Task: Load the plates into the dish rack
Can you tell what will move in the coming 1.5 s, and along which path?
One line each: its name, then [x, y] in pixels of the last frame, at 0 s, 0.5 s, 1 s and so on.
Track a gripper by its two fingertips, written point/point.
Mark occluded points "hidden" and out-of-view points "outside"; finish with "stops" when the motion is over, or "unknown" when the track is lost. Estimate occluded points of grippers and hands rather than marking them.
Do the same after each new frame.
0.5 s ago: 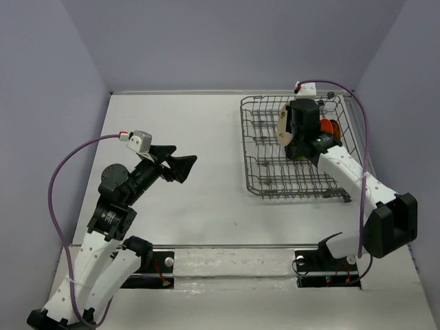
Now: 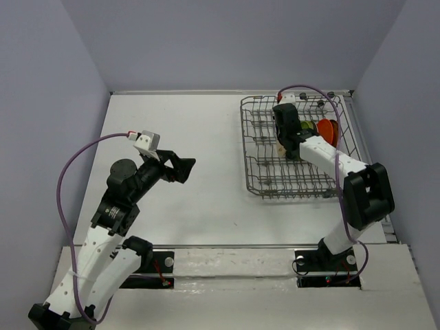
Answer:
robot's right gripper: [289, 129]/[290, 129] [284, 132]/[285, 131] [276, 126]/[295, 123] [292, 124]/[316, 122]

